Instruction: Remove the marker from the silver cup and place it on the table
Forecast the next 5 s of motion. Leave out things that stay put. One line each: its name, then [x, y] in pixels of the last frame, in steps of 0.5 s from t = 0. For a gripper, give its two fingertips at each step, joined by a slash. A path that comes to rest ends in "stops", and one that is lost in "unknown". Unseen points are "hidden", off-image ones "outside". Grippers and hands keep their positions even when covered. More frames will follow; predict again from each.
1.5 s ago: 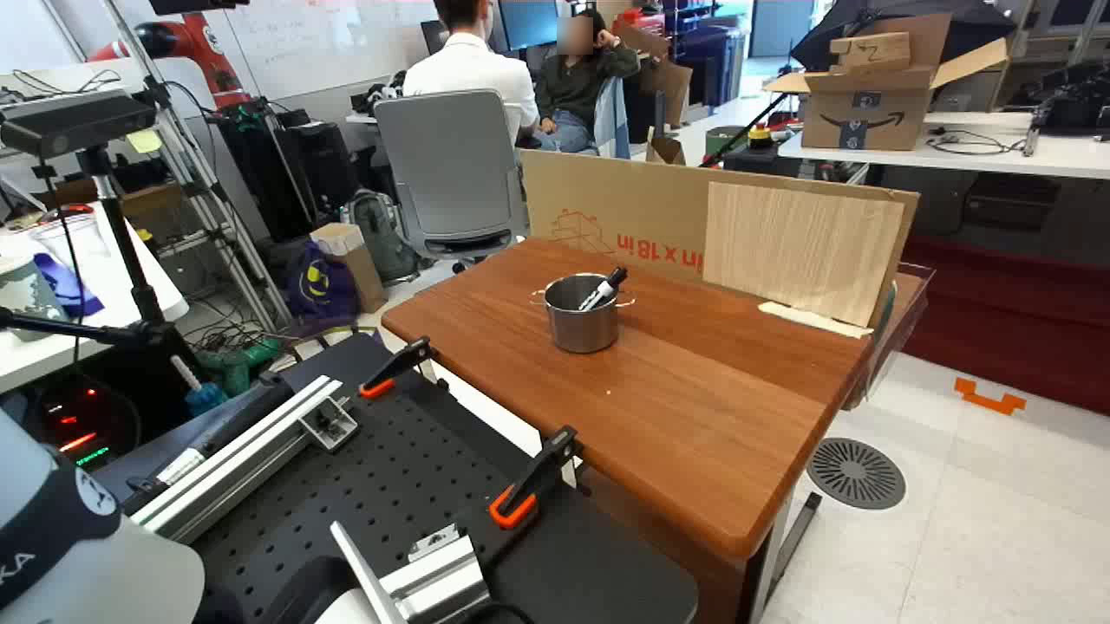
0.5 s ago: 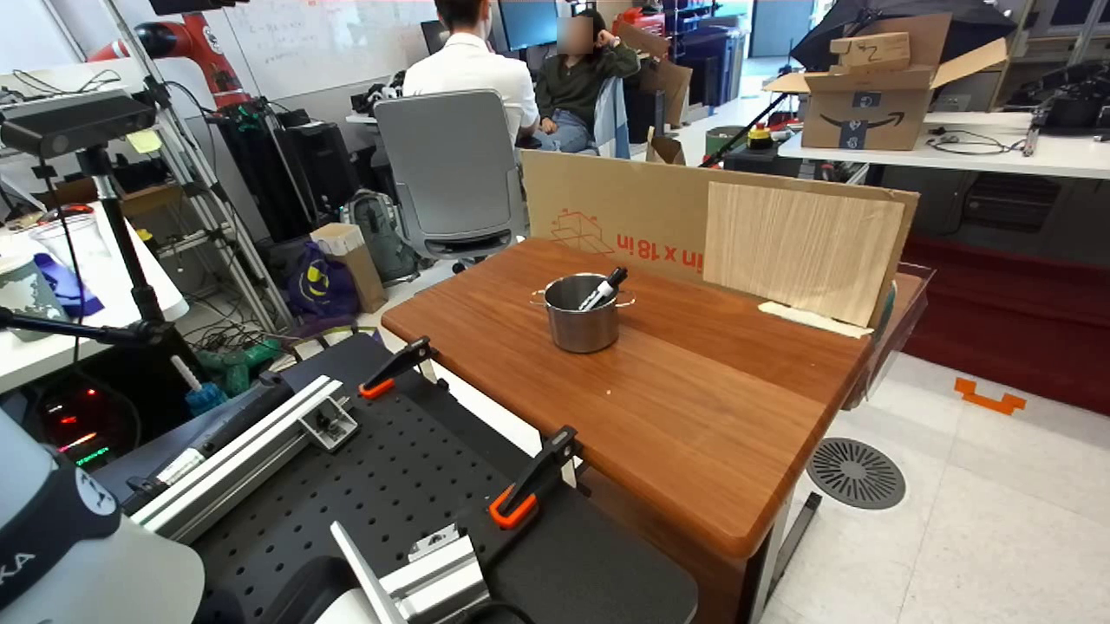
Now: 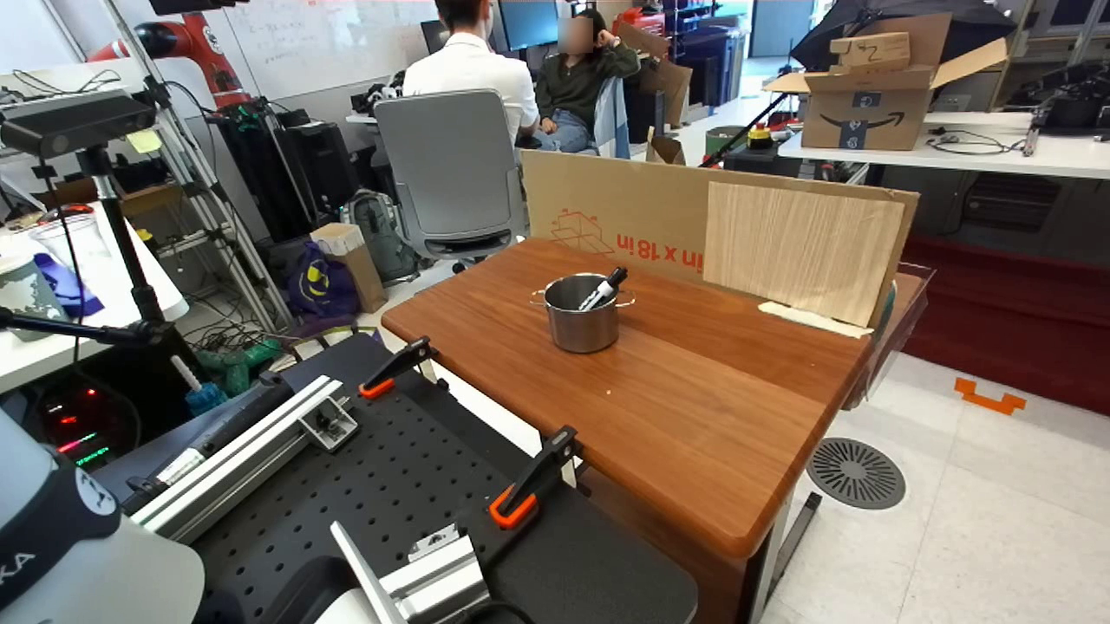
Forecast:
black and white marker: [595, 298] [595, 298] [595, 298] [595, 298] [595, 298] [595, 298] [595, 298] [595, 298] [595, 298] [588, 281] [578, 258]
gripper: outside/[225, 4] outside/[231, 3] [328, 57]/[314, 52] [418, 122]/[405, 108] [502, 185]/[489, 160] [566, 219]/[553, 190] [594, 256]/[583, 226] [605, 278]/[594, 247] [611, 286]/[603, 258] [609, 280]/[607, 269] [613, 277]/[611, 270]

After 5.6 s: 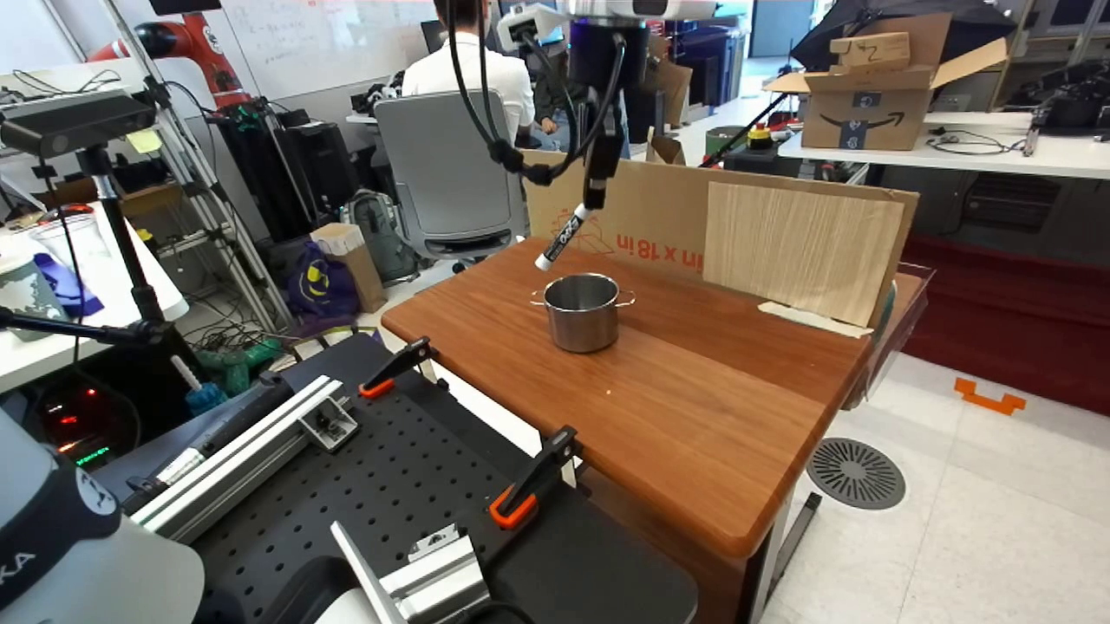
black and white marker: [567, 231] [605, 234] [644, 237] [679, 249] [708, 279] [700, 301] [693, 323] [690, 318] [687, 309] stops
gripper: [595, 209]/[593, 203] [621, 162]/[618, 156] [680, 190]/[674, 182] [720, 228]/[714, 218] [740, 262]/[735, 253] [734, 298]/[730, 289] [729, 333]/[725, 324] [733, 336]/[724, 313] [741, 342]/[723, 301] [748, 336]/[730, 295] [768, 301]/[748, 260]

